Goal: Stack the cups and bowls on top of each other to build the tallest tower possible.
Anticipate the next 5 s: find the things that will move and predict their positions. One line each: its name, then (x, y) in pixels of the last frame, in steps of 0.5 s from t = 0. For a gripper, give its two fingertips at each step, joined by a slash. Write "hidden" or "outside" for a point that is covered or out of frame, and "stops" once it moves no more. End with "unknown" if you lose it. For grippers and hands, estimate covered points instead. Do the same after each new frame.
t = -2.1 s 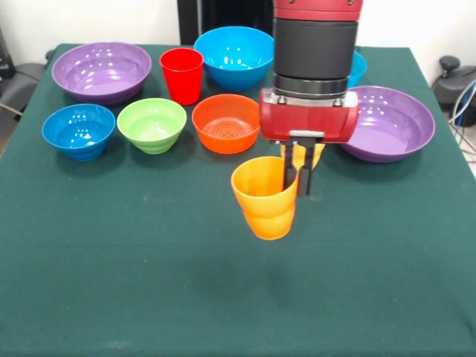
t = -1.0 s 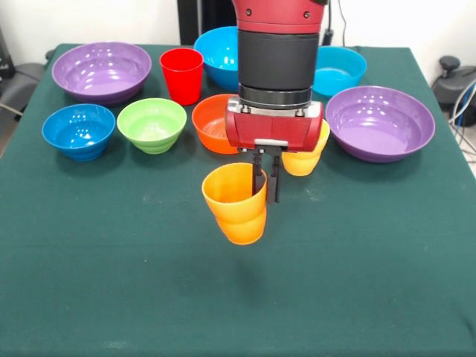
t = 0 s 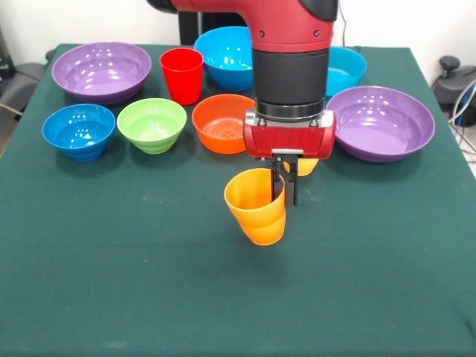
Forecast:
orange-yellow ribbed cup: (257, 206) (257, 211) (273, 212) (282, 211) (289, 211) (296, 213) (297, 213) (302, 214) stops
gripper: (287, 206)/(287, 206) (288, 211)/(288, 211) (304, 211)/(304, 211) (314, 208)/(314, 208) (314, 207)/(314, 207) (330, 206)/(299, 207) (332, 206)/(300, 207) (349, 179)/(315, 181) (404, 107)/(367, 111) (381, 83)/(347, 85) (357, 76)/(327, 77)

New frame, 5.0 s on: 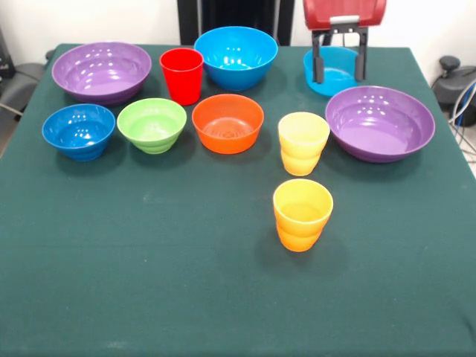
wide purple bowl: (380, 123) (380, 123) (380, 123) (380, 123) (380, 123) (363, 120) stops
gripper: (359, 79)/(328, 81) (356, 43)/(328, 43) (347, 32)/(319, 32) (357, 89)/(330, 88) (331, 109)/(307, 107) (308, 112)/(284, 111) (301, 113)/(277, 112) (314, 108)/(288, 107) (316, 106)/(289, 106) (310, 109)/(284, 110) (306, 111)/(281, 112)

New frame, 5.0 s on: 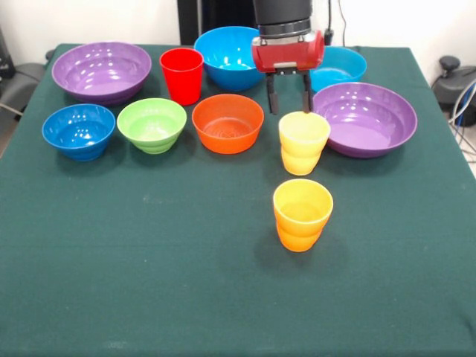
gripper: (306, 111)/(281, 112) (307, 105)/(281, 106) (305, 70)/(277, 71) (312, 53)/(281, 54) (279, 81)/(250, 81) (274, 99)/(247, 99) (255, 110)/(230, 109) (244, 123)/(219, 122) (300, 105)/(269, 106) (343, 60)/(306, 64) (337, 55)/(300, 57)

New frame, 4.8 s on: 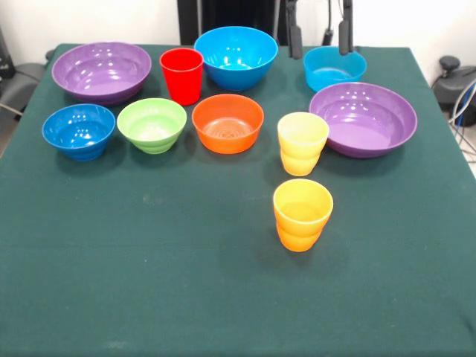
gripper: (343, 52)/(306, 55) (329, 62)/(293, 64) (317, 78)/(285, 78) (314, 94)/(283, 93) (307, 113)/(278, 111) (302, 126)/(274, 124) (296, 135)/(268, 132) (294, 139)/(266, 135) (286, 144)/(257, 140) (292, 143)/(263, 139) (287, 143)/(258, 138)

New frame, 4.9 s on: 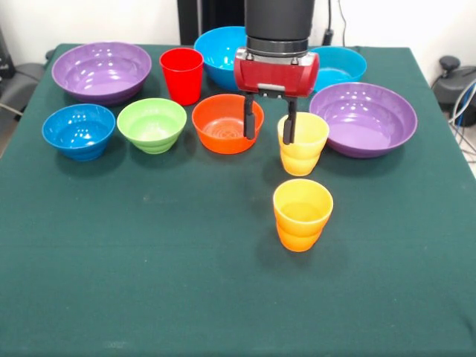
gripper: (286, 142)/(257, 138) (302, 145)/(271, 141) (346, 145)/(312, 142) (352, 137)/(316, 135) (342, 135)/(306, 132) (348, 134)/(312, 132) (346, 131)/(311, 128) (335, 127)/(303, 124) (339, 124)/(308, 123) (353, 123)/(323, 122) (341, 126)/(310, 125)

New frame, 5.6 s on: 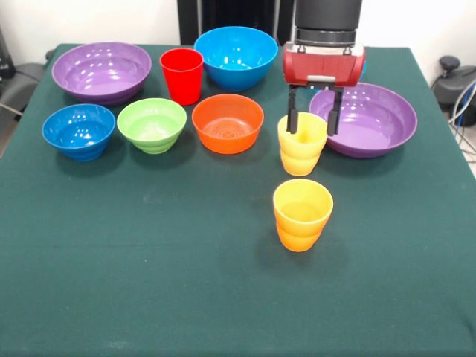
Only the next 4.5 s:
yellow ribbed cup: (302, 143) (302, 143) (302, 143) (302, 143) (300, 143) (297, 143) (297, 143) (294, 145) (289, 150) (283, 155)
gripper: (330, 134)/(301, 132) (329, 138)/(301, 136) (332, 137)/(304, 135) (329, 137)/(301, 135) (334, 140)/(307, 138) (325, 143)/(298, 140) (326, 145)/(299, 142) (325, 150)/(297, 147) (324, 156)/(297, 153) (312, 157)/(312, 157)

